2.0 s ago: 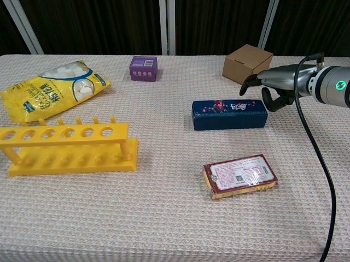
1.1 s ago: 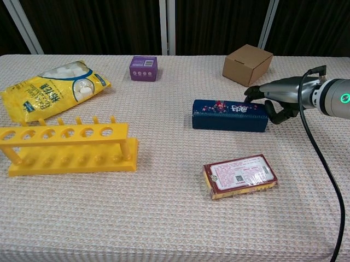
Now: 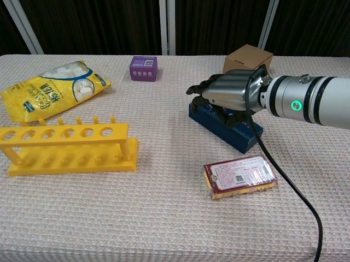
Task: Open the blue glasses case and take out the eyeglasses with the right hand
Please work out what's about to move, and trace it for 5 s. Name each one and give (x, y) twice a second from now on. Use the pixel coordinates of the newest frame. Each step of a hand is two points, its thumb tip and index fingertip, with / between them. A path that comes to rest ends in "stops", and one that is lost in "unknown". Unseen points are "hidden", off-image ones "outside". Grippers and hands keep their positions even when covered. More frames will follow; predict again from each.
blue glasses case: (225, 123) (237, 119) (254, 122) (254, 122) (253, 122) (256, 123) (255, 120) (252, 118) (252, 118) (252, 117) (254, 111)
silver and black robot hand: (214, 106)/(195, 112) (241, 88)/(226, 98) (291, 96)/(271, 108) (279, 131)/(255, 101) (271, 127)/(250, 106) (272, 122)/(254, 111) (262, 103)/(248, 102) (252, 76)/(230, 69) (268, 114)/(244, 123) (252, 122)/(233, 131) (240, 98)/(224, 99)

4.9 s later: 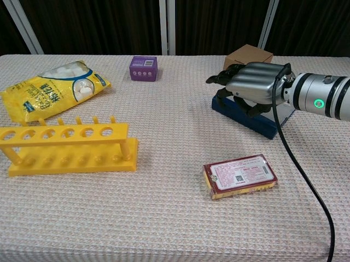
blue glasses case: (253, 111) (256, 110) (256, 111) (254, 113) (241, 120) (230, 122) (232, 123) (234, 125) (233, 124) (230, 116) (230, 109)
thin-framed eyeglasses: hidden hidden hidden hidden (230, 110) (222, 111) (225, 112) (227, 113) (226, 112) (224, 104) (237, 113)
silver and black robot hand: (236, 98)/(223, 106) (255, 96)/(231, 71) (264, 112)/(231, 81) (254, 123)/(217, 88) (212, 118)/(181, 81) (207, 111)/(183, 78) (231, 110)/(218, 97) (227, 106)/(219, 99) (225, 104)/(219, 97) (223, 93)/(218, 87) (226, 87)/(222, 79)

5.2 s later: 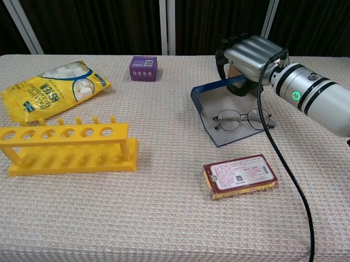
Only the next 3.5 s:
thin-framed eyeglasses: (244, 120) (241, 119) (241, 118) (241, 118) (240, 116) (226, 116) (188, 130) (177, 139)
silver and black robot hand: (228, 86)/(224, 79) (227, 85)/(207, 52) (247, 105)/(234, 92) (244, 116)/(238, 109) (241, 114)/(240, 111) (227, 114)/(226, 111) (189, 127)/(187, 124) (182, 133)/(149, 108)

